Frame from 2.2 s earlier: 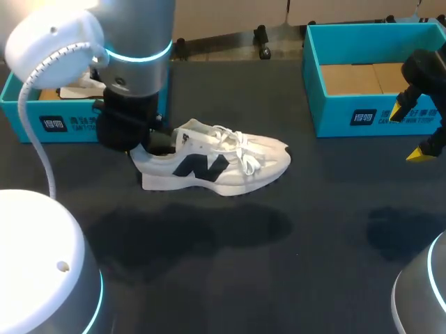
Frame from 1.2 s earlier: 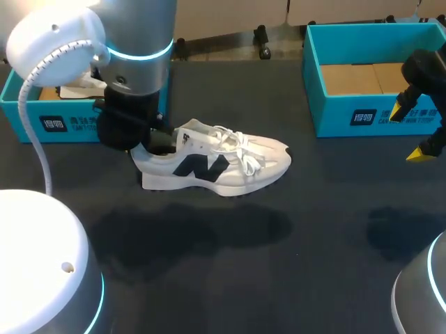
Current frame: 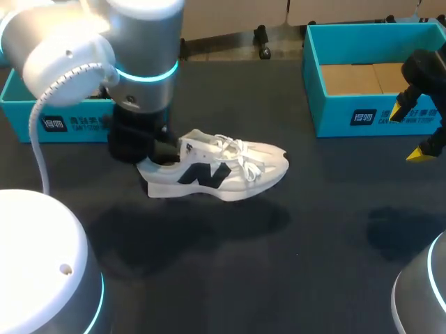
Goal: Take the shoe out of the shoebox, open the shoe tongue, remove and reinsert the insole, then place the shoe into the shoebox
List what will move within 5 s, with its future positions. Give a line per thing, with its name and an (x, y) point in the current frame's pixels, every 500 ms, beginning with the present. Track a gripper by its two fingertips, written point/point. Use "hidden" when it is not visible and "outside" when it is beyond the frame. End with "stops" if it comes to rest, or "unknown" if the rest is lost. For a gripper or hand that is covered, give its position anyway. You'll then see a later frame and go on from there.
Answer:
white sneaker with black N logo: (213, 167) (227, 188) (236, 208) (236, 215) stops
robot's left gripper: (140, 162)/(135, 160) (157, 181)/(152, 179) (167, 200)/(162, 199) (171, 206)/(166, 205) (182, 209)/(163, 203) (187, 198)/(150, 190) (180, 175)/(140, 175) (164, 155)/(125, 167) (143, 145)/(108, 165) (142, 146)/(107, 168) (137, 147)/(105, 172)

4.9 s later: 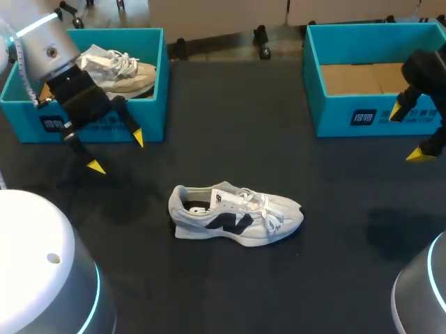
robot's left gripper: (138, 148)/(105, 172) (134, 144)/(109, 171) (131, 152)/(112, 179) (127, 167)/(111, 195) (123, 182)/(111, 211) (120, 191)/(111, 220) (120, 191)/(111, 220) (125, 191)/(120, 220) (144, 198)/(140, 227) (160, 203)/(156, 232) (172, 200)/(168, 229)

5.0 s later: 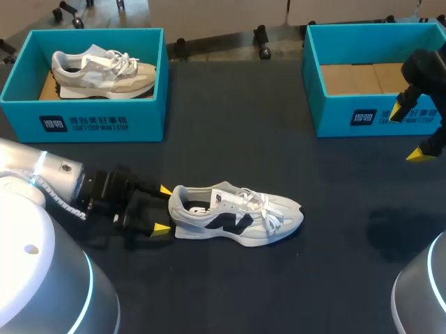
robot's left gripper: (172, 200)/(168, 229) (181, 203)/(177, 231) (186, 201)/(185, 229) (188, 203)/(188, 232) (192, 203)/(192, 232) (194, 202)/(193, 228) stops
robot's right gripper: (411, 160)/(395, 124) (411, 160)/(395, 124) (411, 160)/(395, 124) (411, 160)/(395, 124) (411, 160)/(395, 124) (411, 160)/(395, 124) (411, 160)/(395, 124) (403, 151)/(391, 115) (361, 131)/(367, 103) (332, 129)/(357, 109) (332, 128)/(363, 112)

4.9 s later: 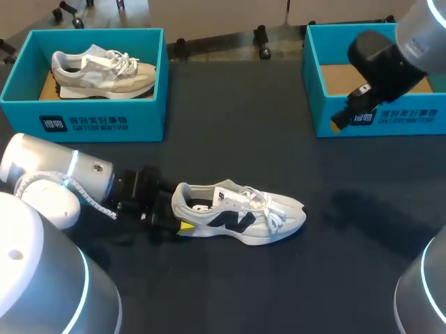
robot's right gripper: (335, 130)/(362, 111) (311, 115)/(349, 112) (279, 123)/(319, 122) (252, 136)/(292, 137) (227, 149)/(268, 151) (209, 170)/(248, 173) (212, 183)/(251, 183) (209, 183)/(248, 182) (205, 190)/(243, 186) (203, 202)/(241, 194) (212, 211)/(248, 201)

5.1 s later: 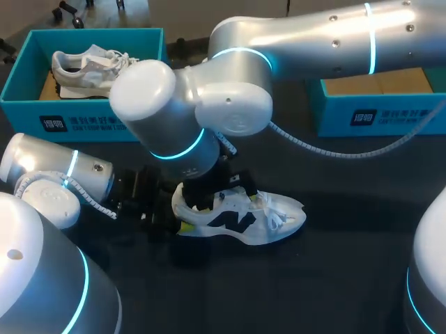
robot's right gripper: (215, 210)/(250, 200) (219, 208)/(254, 197) (229, 203)/(264, 192) (247, 193)/(256, 190) (258, 196)/(259, 196) (277, 201)/(278, 201) (287, 210)/(292, 209) (280, 210)/(308, 206) (263, 177)/(301, 171) (240, 156)/(258, 153) (222, 167)/(222, 167)

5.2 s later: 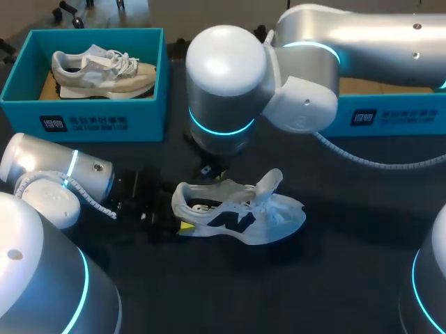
robot's right gripper: (217, 176)/(217, 176) (217, 183)/(217, 183) (217, 183)/(217, 183) (219, 185)/(219, 185) (220, 185)/(220, 185) (215, 197)/(215, 197) (221, 206)/(221, 206) (225, 201)/(225, 201) (221, 207)/(222, 200) (219, 213)/(222, 203) (219, 213)/(222, 203)

